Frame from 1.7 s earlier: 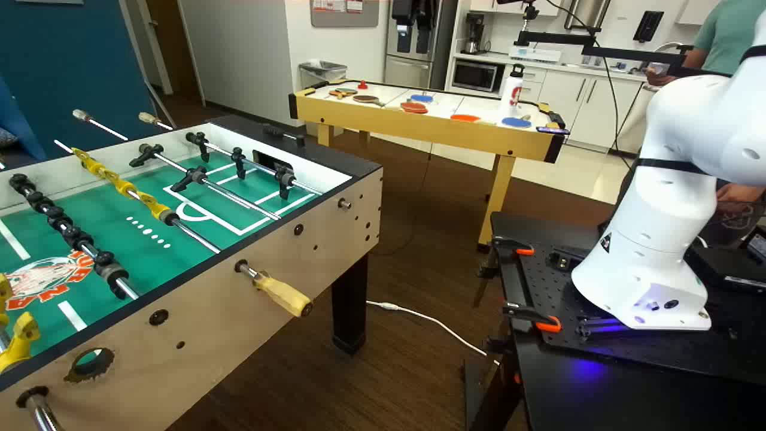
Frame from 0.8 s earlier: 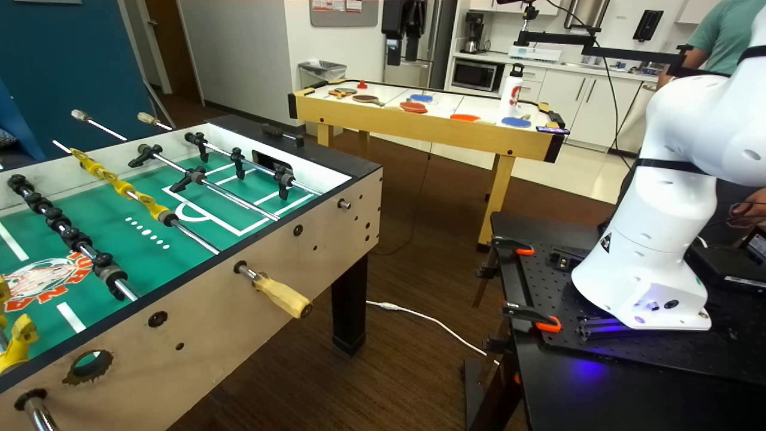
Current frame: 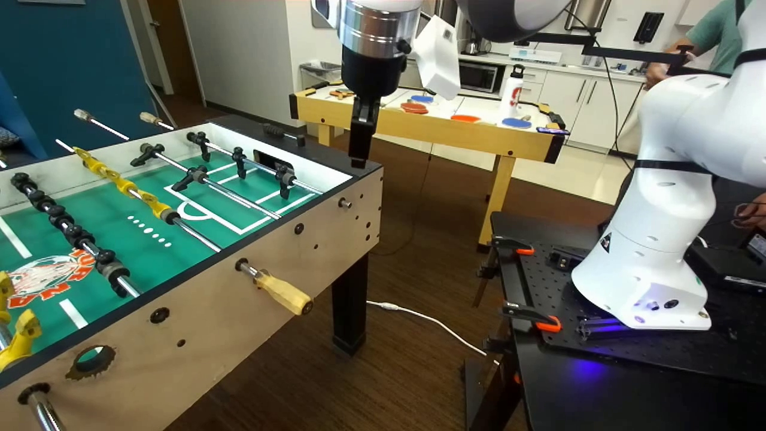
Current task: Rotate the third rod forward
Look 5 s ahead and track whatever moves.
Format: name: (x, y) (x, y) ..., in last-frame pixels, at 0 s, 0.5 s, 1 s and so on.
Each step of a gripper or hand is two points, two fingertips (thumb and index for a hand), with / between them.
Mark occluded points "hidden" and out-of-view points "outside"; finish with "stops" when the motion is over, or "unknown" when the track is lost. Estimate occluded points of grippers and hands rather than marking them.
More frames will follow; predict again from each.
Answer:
human hand on the left: (652, 66)/(646, 72) outside outside outside (646, 70)/(640, 78) outside outside outside outside outside (613, 108)/(606, 116)
human hand on the right: (741, 210)/(737, 221) (734, 210)/(731, 221) (729, 210)/(725, 220) stops
gripper: (363, 127)/(356, 165) (362, 129)/(357, 168) (363, 165)/(363, 219) (349, 211)/(346, 265) (341, 229)/(341, 280) (329, 246)/(334, 297) (320, 264)/(326, 309) (321, 280)/(322, 321) (314, 290)/(317, 330) (324, 289)/(321, 326) (325, 282)/(322, 317)

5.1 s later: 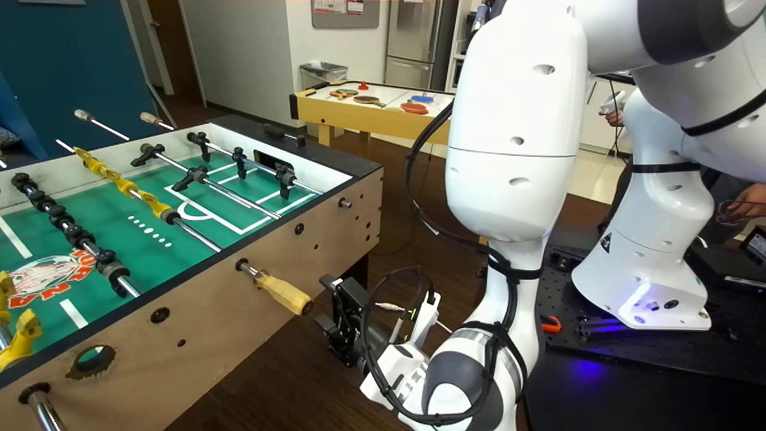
human hand on the left: (613, 108)/(604, 116) (610, 110)/(601, 119) (608, 113)/(597, 122) (614, 112)/(605, 122) (615, 105)/(601, 114) (618, 104)/(606, 112) (618, 102)/(604, 111) (615, 100)/(603, 111) (611, 92)/(600, 100) stops
gripper: (324, 281)/(321, 316) (311, 281)/(308, 317) (305, 280)/(304, 315) (300, 289)/(299, 307) (299, 291)/(300, 306) (291, 300)/(300, 309) (289, 304)/(303, 307) (289, 308)/(306, 303) (289, 309)/(306, 303) (294, 314)/(312, 303) (298, 317)/(314, 301)

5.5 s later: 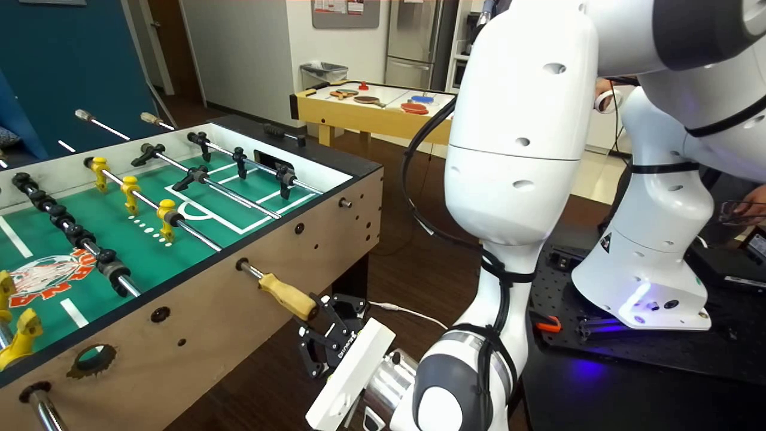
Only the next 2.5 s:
human hand on the left: (604, 89)/(596, 101) (605, 88)/(596, 100) (608, 86)/(597, 98) outside outside (602, 13)/(589, 19)
gripper: (299, 317)/(312, 298) (302, 315)/(309, 296) (307, 310)/(309, 288) (323, 311)/(324, 275) (336, 322)/(342, 277) (363, 264)/(389, 210)

